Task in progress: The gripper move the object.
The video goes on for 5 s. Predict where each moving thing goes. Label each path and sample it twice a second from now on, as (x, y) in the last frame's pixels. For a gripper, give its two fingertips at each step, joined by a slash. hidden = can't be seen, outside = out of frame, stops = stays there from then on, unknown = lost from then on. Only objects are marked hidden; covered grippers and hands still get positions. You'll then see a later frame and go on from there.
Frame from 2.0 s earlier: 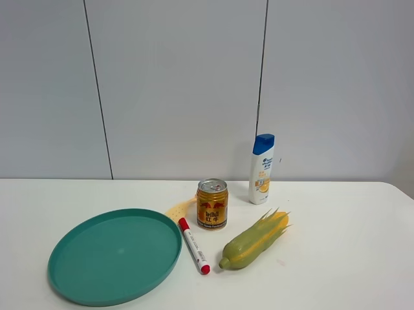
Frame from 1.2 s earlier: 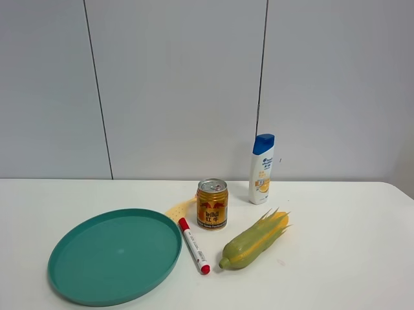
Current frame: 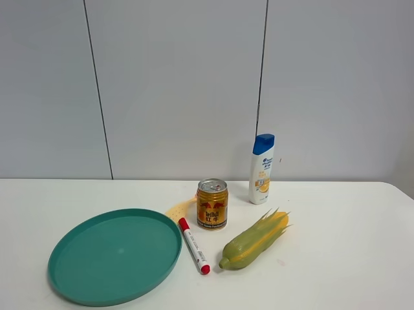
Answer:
black robot gripper: outside outside outside (409, 88)/(413, 71) (361, 109)/(389, 92) (306, 145)/(351, 127) (283, 164)/(324, 146) (273, 166)/(312, 148) (273, 163)/(311, 146) (267, 165)/(304, 149) (259, 173)/(295, 157)

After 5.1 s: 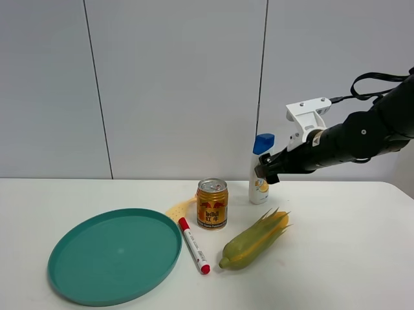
white shampoo bottle with blue cap: (261, 169) (261, 169) (261, 169) (261, 169) (262, 169) (264, 161) (270, 131) (220, 90) (131, 74) (98, 110) (101, 153)
black robot gripper: (257, 175)/(293, 160) (252, 175)/(287, 161) (248, 169)/(282, 156) (244, 170)/(279, 157) (248, 175)/(278, 163) (254, 160)/(273, 155) (258, 126)/(279, 121) (207, 83)/(232, 78) (113, 70)/(143, 62) (79, 108)/(110, 99) (83, 155)/(112, 145)

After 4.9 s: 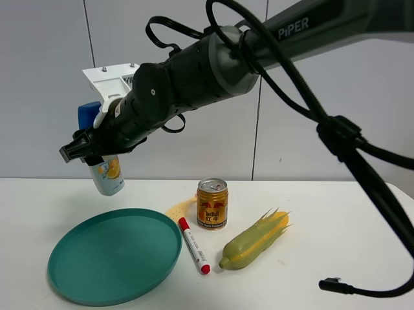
white shampoo bottle with blue cap: (100, 149) (101, 168) (100, 180) (102, 190) (102, 192) (107, 192) stops
black robot gripper: (82, 150)/(112, 140) (83, 170)/(112, 160) (81, 182)/(111, 173) (83, 192)/(113, 182) (83, 195)/(113, 185) (80, 209)/(125, 188) (79, 176)/(129, 156) (98, 97)/(154, 76) (188, 68)/(234, 39) (286, 79)/(330, 55) (342, 67)/(395, 45)

